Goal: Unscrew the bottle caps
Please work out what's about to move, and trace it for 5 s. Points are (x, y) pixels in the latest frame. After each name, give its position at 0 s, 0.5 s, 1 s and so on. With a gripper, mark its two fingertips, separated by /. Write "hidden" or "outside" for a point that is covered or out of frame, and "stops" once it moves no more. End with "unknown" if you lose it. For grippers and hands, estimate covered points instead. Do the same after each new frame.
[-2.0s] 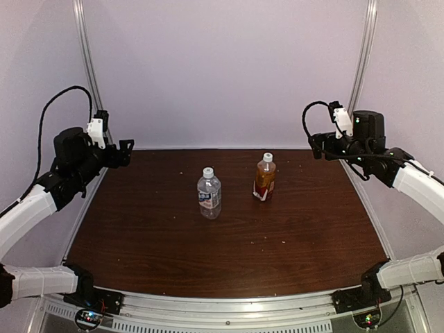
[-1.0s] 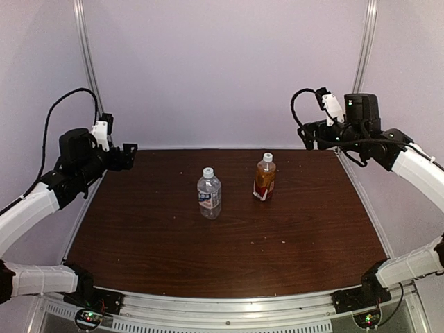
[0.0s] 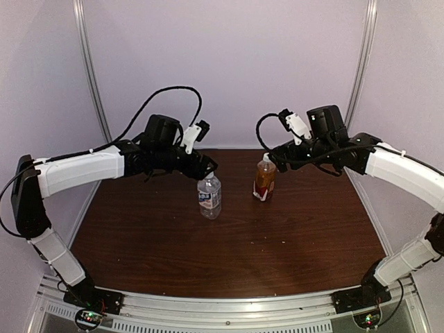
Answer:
clear plastic water bottle: (210, 195) (210, 195) (210, 196) (218, 182) (231, 183) (241, 185) (241, 188) stops
white water bottle cap: (208, 171) (208, 171) (209, 172) (208, 156) (213, 152) (218, 150) (219, 152) stops
robot's left gripper: (200, 157)/(216, 167) (207, 171)/(218, 177) (212, 173)/(219, 176) (215, 160)/(220, 163) (222, 148)/(224, 152) (229, 148)/(229, 153) (230, 152)/(229, 156) (230, 151)/(229, 156) (227, 153)/(226, 159) (224, 146)/(223, 156) (224, 150)/(223, 155)
robot's right gripper: (269, 157)/(293, 145) (266, 161)/(290, 149) (266, 163)/(289, 150) (257, 169)/(277, 155) (248, 181)/(253, 163) (237, 194)/(235, 176) (233, 196)/(229, 180) (230, 194)/(227, 182) (230, 195)/(227, 185) stops

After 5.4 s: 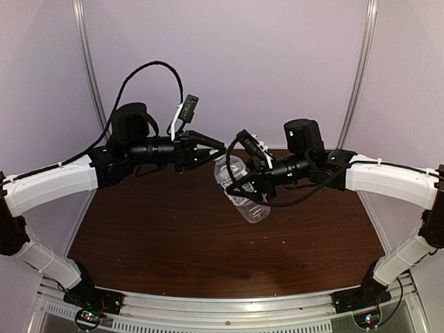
clear plastic water bottle: (241, 188) (239, 180) (239, 186) (239, 189) (238, 189) (238, 189) (239, 180) (242, 176) (242, 184) (241, 192) (239, 195)
white water bottle cap: (219, 151) (219, 143) (218, 150) (218, 152) (217, 151) (217, 150) (220, 142) (222, 139) (221, 148) (219, 155) (218, 157)
robot's left gripper: (223, 146)/(224, 149) (217, 140)/(223, 138) (203, 129)/(213, 137) (219, 140)/(216, 153) (223, 139)/(218, 148) (224, 145)/(221, 150) (224, 139)/(226, 141) (220, 136)/(227, 135) (211, 134)/(221, 145) (223, 142)/(220, 160) (227, 151)/(224, 158)
robot's right gripper: (228, 190)/(228, 180) (225, 179)/(230, 169) (226, 187)/(229, 176) (228, 194)/(224, 184) (227, 194)/(222, 185) (226, 192)/(222, 183) (225, 183)/(227, 173) (225, 175)/(231, 166) (228, 187)/(230, 176) (228, 199)/(225, 188) (228, 201)/(224, 191)

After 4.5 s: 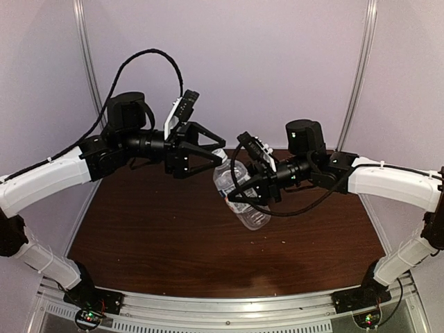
clear plastic water bottle: (241, 193) (239, 195) (239, 189) (239, 181) (241, 181) (240, 191) (239, 194) (238, 194) (237, 187) (237, 179) (238, 178)
white water bottle cap: (219, 155) (218, 157) (218, 150) (220, 142) (220, 145) (216, 155) (214, 157) (214, 156) (214, 150) (217, 141) (219, 140)
robot's left gripper: (224, 144)/(221, 161) (227, 151)/(224, 158) (227, 144)/(226, 149) (220, 136)/(226, 135) (207, 130)/(223, 132) (205, 129)/(206, 145) (216, 140)/(210, 157) (221, 147)/(215, 156) (220, 147)/(218, 152) (219, 134)/(225, 134) (218, 133)/(230, 137)
robot's right gripper: (228, 199)/(225, 188) (228, 201)/(224, 191) (225, 193)/(224, 183) (225, 179)/(230, 170) (227, 181)/(232, 172) (226, 198)/(226, 187) (227, 199)/(223, 189) (225, 200)/(221, 190) (222, 194)/(221, 185) (222, 176)/(227, 167) (223, 179)/(227, 170)

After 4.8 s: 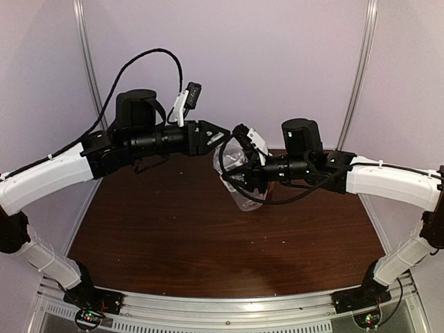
clear plastic water bottle: (238, 176) (237, 184) (237, 191) (237, 195) (235, 195) (236, 185) (238, 176) (239, 176) (238, 183) (237, 189) (236, 189)
white water bottle cap: (220, 137) (216, 147) (215, 153) (215, 154) (214, 154) (216, 144) (220, 136) (222, 137) (219, 144) (216, 148) (217, 147)
robot's left gripper: (219, 133)/(230, 135) (205, 123)/(214, 133) (209, 133)/(199, 155) (222, 140)/(210, 157) (221, 149)/(214, 159) (221, 144)/(218, 150) (225, 129)/(231, 130) (223, 132)/(235, 134) (207, 123)/(215, 137) (217, 132)/(207, 155) (226, 138)/(216, 153)
robot's right gripper: (223, 177)/(227, 169) (222, 185)/(225, 175) (225, 199)/(222, 189) (225, 201)/(219, 192) (224, 201)/(219, 192) (221, 192)/(220, 183) (224, 173)/(229, 164) (225, 175)/(230, 165) (224, 186)/(225, 174) (225, 198)/(221, 186) (225, 196)/(220, 185)

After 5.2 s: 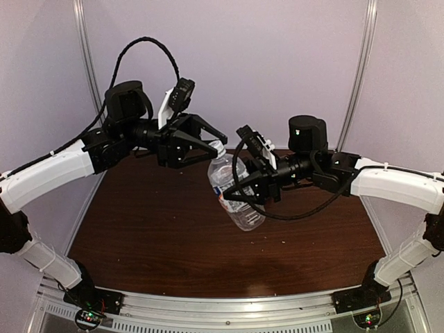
clear plastic water bottle: (236, 189) (235, 190) (234, 181) (237, 177) (238, 175) (238, 176) (237, 177) (236, 186) (236, 190) stops
white water bottle cap: (216, 148) (216, 148) (216, 140) (220, 137) (221, 135) (220, 136) (219, 137) (216, 146) stops
robot's left gripper: (226, 141)/(216, 154) (225, 144)/(220, 151) (222, 134)/(222, 138) (219, 132)/(225, 132) (216, 129)/(224, 129) (215, 127)/(225, 128) (213, 124)/(224, 126) (213, 124)/(209, 138) (221, 135)/(214, 149) (222, 143)/(215, 153) (221, 145)/(216, 151)
robot's right gripper: (224, 196)/(219, 185) (224, 196)/(219, 185) (221, 182)/(222, 172) (222, 175)/(227, 166) (224, 173)/(229, 165) (224, 173)/(229, 165) (223, 176)/(228, 167) (222, 191)/(222, 180) (223, 195)/(222, 184) stops

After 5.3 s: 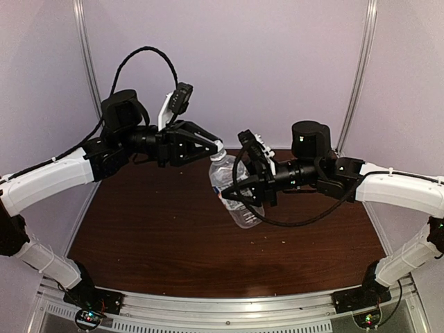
clear plastic water bottle: (236, 189) (238, 179) (244, 176) (247, 177) (247, 180) (247, 184) (245, 188) (243, 192) (239, 197) (237, 200) (237, 203)
white water bottle cap: (216, 147) (208, 131) (183, 145) (167, 173) (164, 195) hidden hidden (163, 216) stops
robot's left gripper: (221, 144)/(217, 149) (212, 130)/(214, 132) (185, 128)/(190, 128) (160, 177)/(166, 176) (160, 202)/(166, 202) (159, 212)/(166, 212) (152, 205)/(171, 206) (164, 163)/(178, 165) (196, 139)/(198, 150) (219, 158)/(223, 168) (222, 164)/(225, 173)
robot's right gripper: (223, 193)/(222, 182) (224, 180)/(228, 170) (230, 173)/(235, 163) (233, 178)/(240, 169) (232, 180)/(239, 172) (232, 184)/(239, 176) (233, 186)/(240, 179) (231, 193)/(237, 183) (226, 202)/(229, 191) (222, 206)/(224, 194) (221, 206)/(223, 195)

